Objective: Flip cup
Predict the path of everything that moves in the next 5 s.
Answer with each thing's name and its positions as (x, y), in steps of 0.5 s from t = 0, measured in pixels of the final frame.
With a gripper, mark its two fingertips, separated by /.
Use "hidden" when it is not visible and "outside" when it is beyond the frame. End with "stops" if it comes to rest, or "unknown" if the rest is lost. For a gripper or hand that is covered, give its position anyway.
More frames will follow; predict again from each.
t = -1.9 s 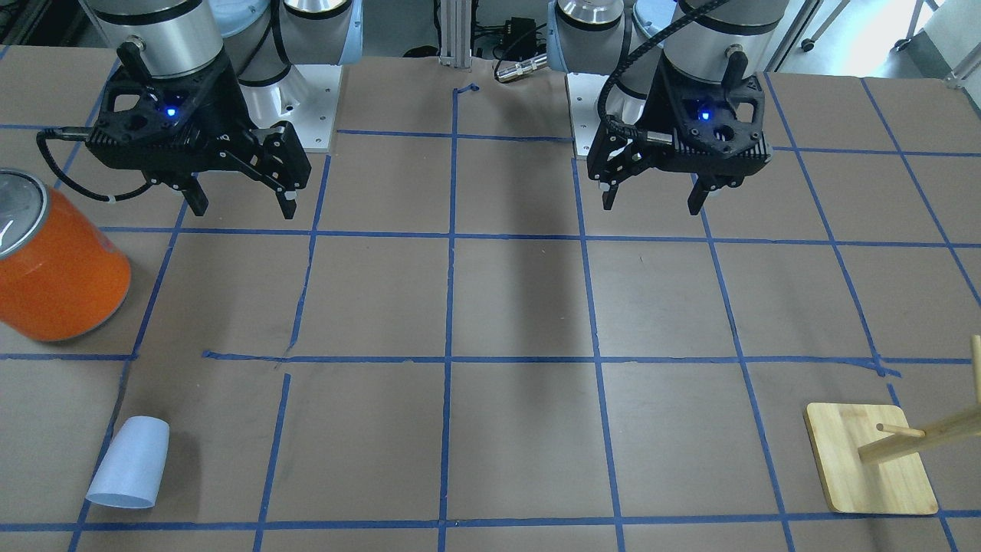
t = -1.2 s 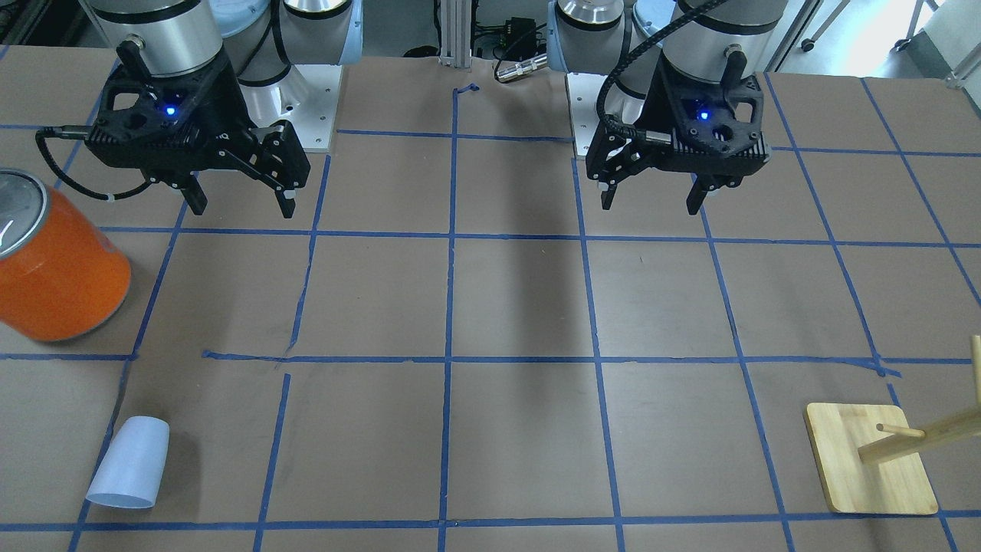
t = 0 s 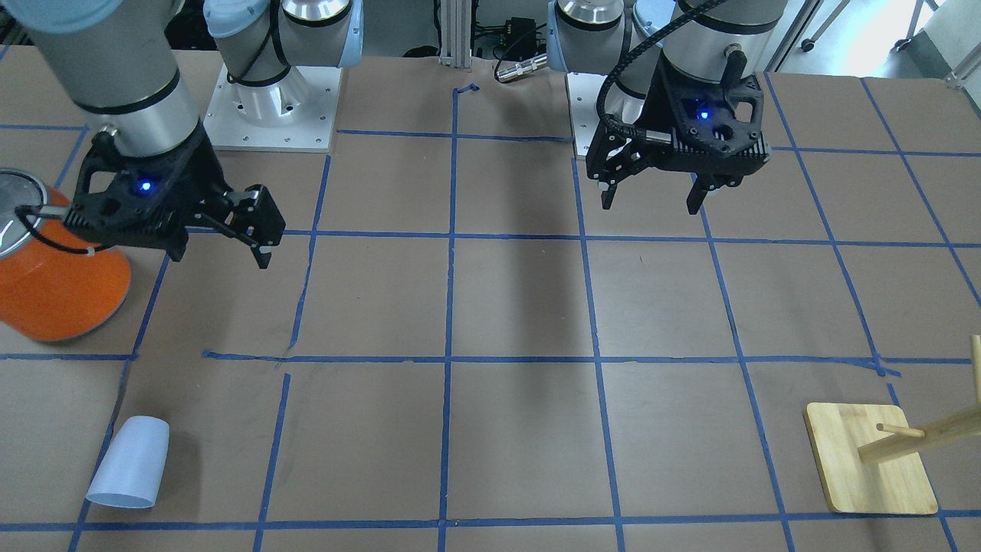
light blue cup: (130, 463) (130, 463) (130, 463) (130, 463) (130, 463) (201, 457) (285, 450) (369, 427) (438, 386) (464, 380) (471, 378)
robot's right gripper: (261, 259)/(182, 252) (158, 358)/(86, 342) (139, 436)/(74, 427) (160, 464)/(100, 455) (165, 474)/(107, 467) (173, 469)/(119, 470) (306, 434)/(251, 463) (411, 387)/(384, 432) (461, 359)/(463, 404) (468, 356)/(476, 400) (475, 355)/(479, 399)

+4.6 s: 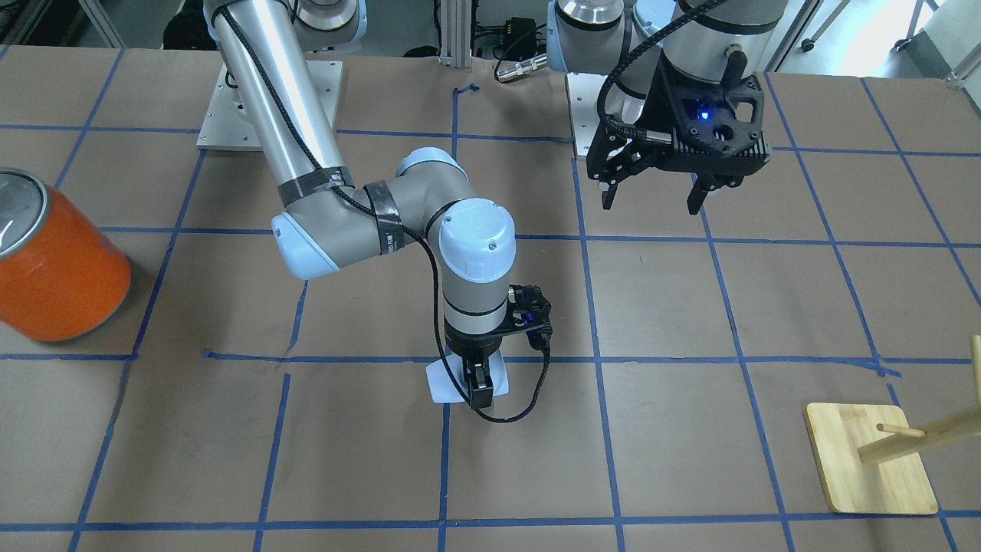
robot's left gripper: (687, 210)/(609, 206) (686, 210)/(608, 206) (686, 210)/(608, 206) (687, 210)/(609, 206) (688, 203)/(610, 199) (669, 218)/(596, 211) (621, 277)/(565, 267) (580, 340)/(535, 331) (549, 366)/(512, 360) (521, 358)/(492, 354) (514, 371)/(486, 367)
robot's right gripper: (470, 356)/(477, 399) (476, 355)/(479, 399) (482, 349)/(484, 398) (479, 326)/(481, 380) (452, 235)/(447, 291) (406, 162)/(383, 216) (328, 167)/(270, 215) (272, 157)/(188, 188) (273, 158)/(185, 164) (270, 157)/(185, 156) (267, 159)/(183, 156)

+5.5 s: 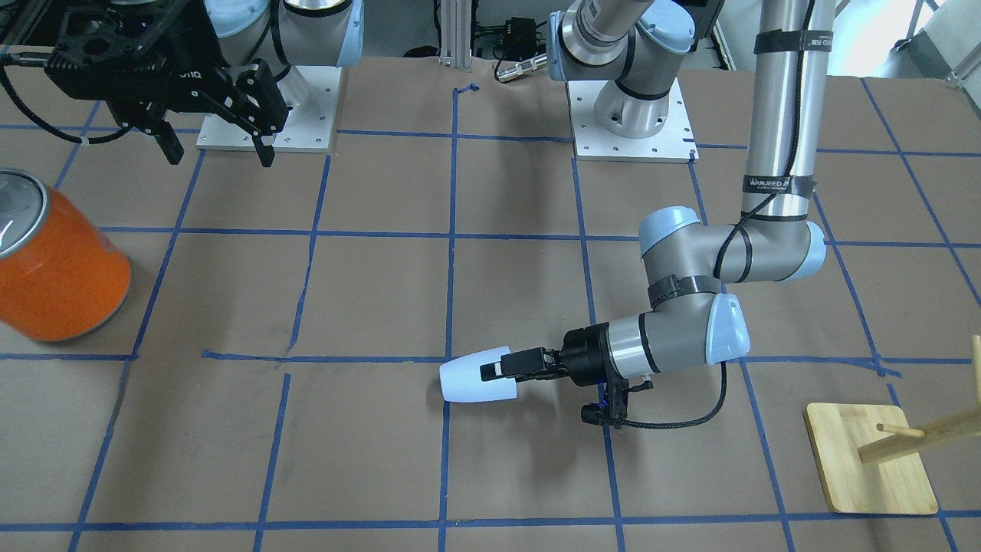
light blue cup: (478, 376) (475, 378) (471, 381) (480, 389) (501, 402) (556, 413) (638, 421) (714, 431) (706, 457) stops
robot's left gripper: (502, 375)/(475, 374) (486, 375)/(464, 375) (475, 382)/(471, 383) (474, 385)/(473, 386) (494, 401)/(493, 402) (557, 409)/(554, 409) (641, 395)/(638, 395) (696, 422)/(693, 421) (688, 450)/(685, 449) (680, 455)/(676, 454) (688, 453)/(674, 449)

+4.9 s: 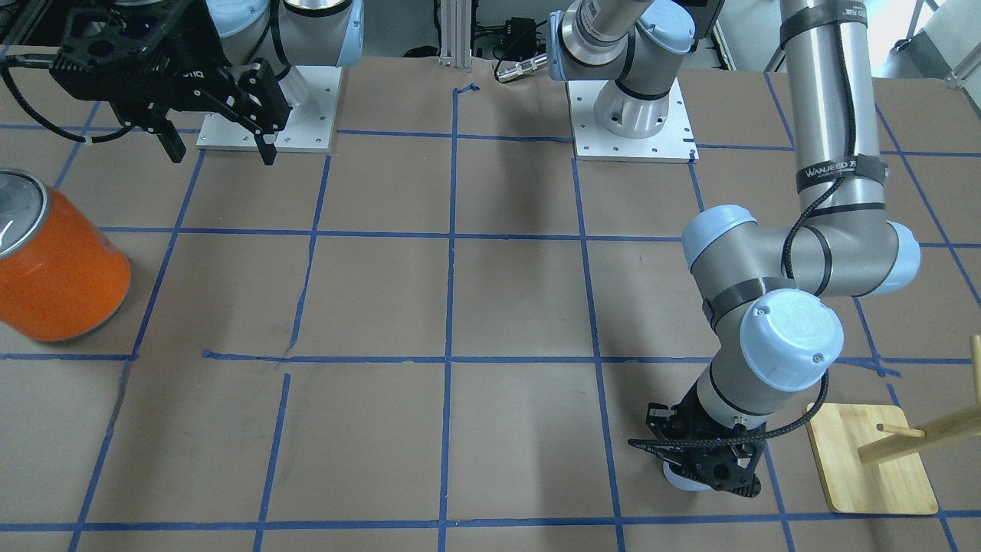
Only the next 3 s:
robot's left gripper: (681, 454)/(675, 452) (727, 437)/(674, 422) (706, 354)/(636, 341) (653, 237)/(575, 231) (685, 180)/(603, 176) (706, 165)/(625, 163) (709, 166)/(627, 162)

